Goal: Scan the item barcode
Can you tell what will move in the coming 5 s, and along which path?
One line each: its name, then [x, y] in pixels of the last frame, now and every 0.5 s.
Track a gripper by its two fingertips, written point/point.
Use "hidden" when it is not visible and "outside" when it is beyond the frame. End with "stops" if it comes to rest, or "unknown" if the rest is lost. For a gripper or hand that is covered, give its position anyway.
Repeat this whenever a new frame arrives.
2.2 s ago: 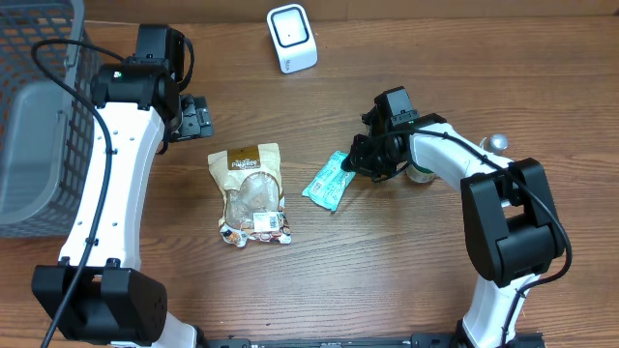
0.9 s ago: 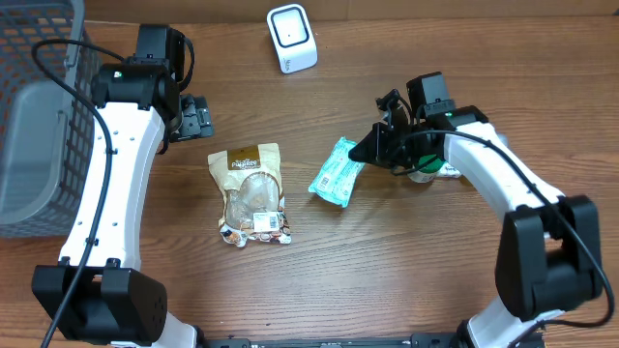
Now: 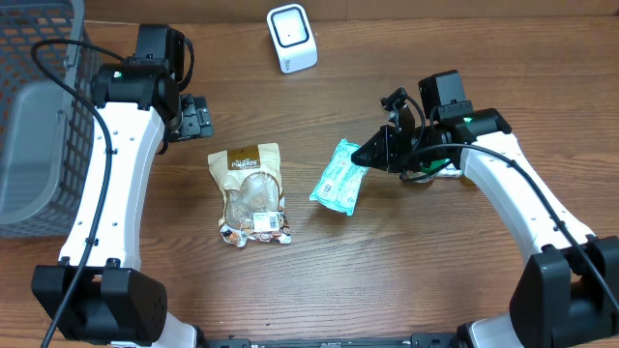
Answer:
teal packet: [340, 177] [338, 178] [337, 179] [333, 178] [328, 177] [325, 177] [325, 176] [325, 175] [325, 174] [324, 172] [327, 163]
robot's right gripper: [357, 159]/[358, 159] [354, 159]/[354, 159] [354, 160]/[354, 160] [349, 158]/[349, 158] [343, 158]/[343, 158] [341, 158]/[341, 158] [341, 157]/[341, 157] [341, 158]/[341, 158] [341, 154]/[341, 154] [341, 154]/[341, 154] [341, 143]/[341, 143]

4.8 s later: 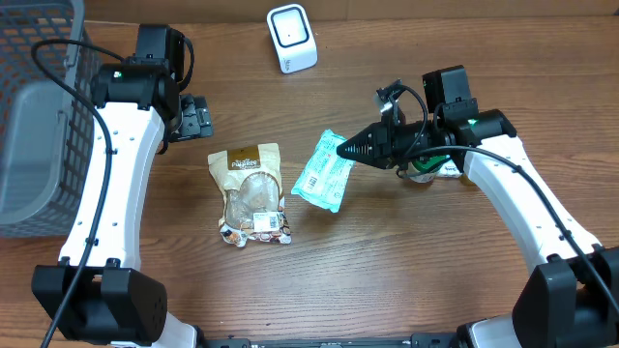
teal packet: [324, 171] [332, 152] [349, 150] [350, 150] [351, 150] [353, 150] [339, 154] [329, 149] [332, 88] hidden [293, 5]
robot's right gripper: [341, 153]/[341, 153] [352, 134]/[352, 134] [369, 133]/[369, 133] [371, 134]/[371, 134] [372, 134]/[372, 134] [374, 133]/[374, 133] [353, 137]/[353, 137] [347, 145]/[347, 145] [346, 36]/[346, 36] [309, 8]/[309, 8] [304, 1]/[304, 1]

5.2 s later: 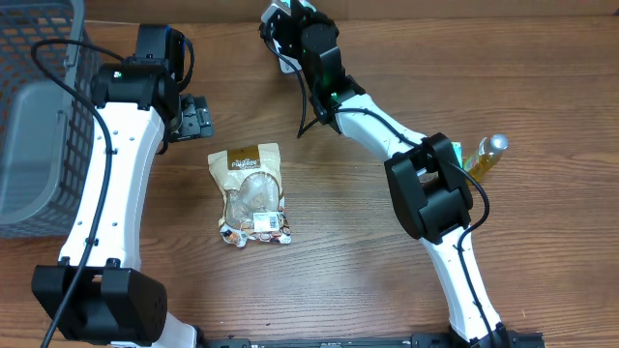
teal packet: [293, 5] hidden hidden hidden [379, 168] [387, 178] [400, 193] [388, 207] [380, 206] stops
robot's right gripper: [304, 6]/[304, 6] [304, 19]/[304, 19] [305, 14]/[305, 14] [365, 45]/[365, 45] [387, 131]/[387, 131] [402, 175]/[402, 175] [414, 175]/[414, 175] [393, 186]/[393, 186] [381, 184]/[390, 180] [360, 164]/[386, 154] [339, 179]/[365, 173]

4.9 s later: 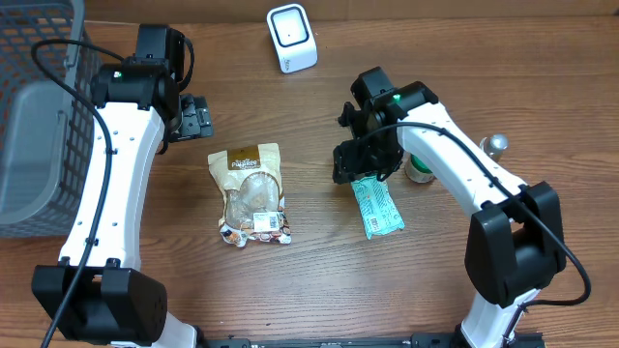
teal packet: [377, 206] [377, 206] [377, 206] [377, 206] [388, 202] [405, 197] stops
beige snack pouch: [251, 194] [251, 194] [251, 194] [251, 194] [251, 194] [251, 194] [251, 194] [257, 194] [283, 190] [297, 187] [298, 187]
robot's right gripper: [341, 178]/[367, 172] [340, 185]/[367, 181] [342, 191]/[367, 191] [335, 210]/[360, 209] [347, 215]/[375, 212] [311, 150]/[335, 147] [252, 151]/[272, 143] [266, 172]/[284, 166] [324, 180]/[344, 169] [336, 163]/[361, 152] [352, 127]/[385, 124]

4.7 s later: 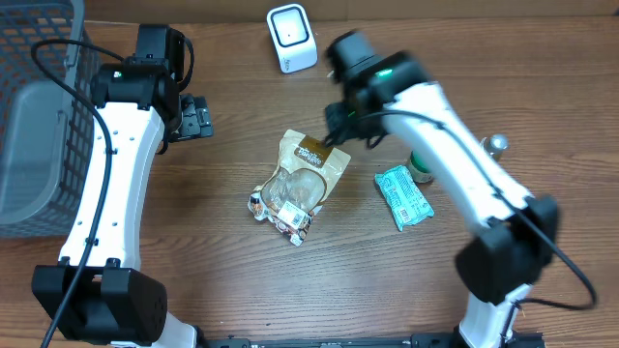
robot's left gripper: [142, 137]/[196, 127] [142, 137]/[196, 127] [142, 137]/[196, 127] [142, 137]/[196, 127] [142, 137]/[196, 127] [142, 137]/[196, 127] [142, 137]/[196, 127] [142, 137]/[196, 127] [194, 119]/[215, 114] [270, 194]/[270, 194] [272, 214]/[273, 214]
robot's right gripper: [340, 135]/[372, 128] [355, 119]/[387, 117] [324, 147]/[353, 140] [281, 186]/[313, 172] [287, 182]/[320, 170] [288, 183]/[324, 170] [300, 173]/[337, 164] [311, 168]/[349, 161] [314, 163]/[350, 158] [312, 151]/[344, 144] [312, 147]/[344, 137]

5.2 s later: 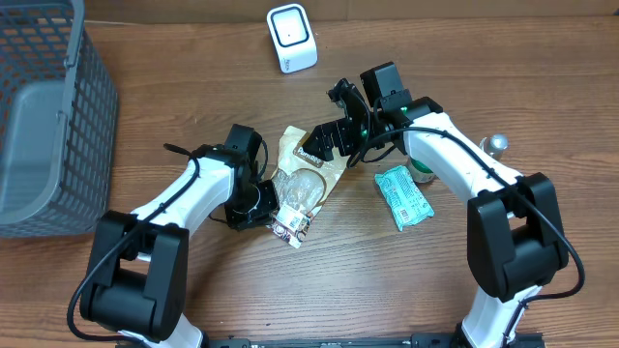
beige snack pouch: [299, 185] [299, 185] [296, 185] [302, 172] [318, 144] [320, 139] [317, 136] [323, 135] [331, 84] [332, 12] hidden
robot's left gripper: [271, 221]/[271, 221] [266, 224]/[267, 224] [265, 224]/[265, 224] [261, 218]/[261, 218] [215, 131]/[223, 128] [139, 139]/[184, 116] [134, 137]/[180, 112] stops
robot's right gripper: [312, 147]/[344, 137] [310, 168]/[333, 163] [306, 186]/[314, 184] [312, 181]/[312, 181] [334, 150]/[334, 150] [341, 144]/[341, 144] [340, 141]/[340, 141] [340, 142]/[340, 142] [343, 108]/[343, 108] outside [311, 4]/[311, 4]

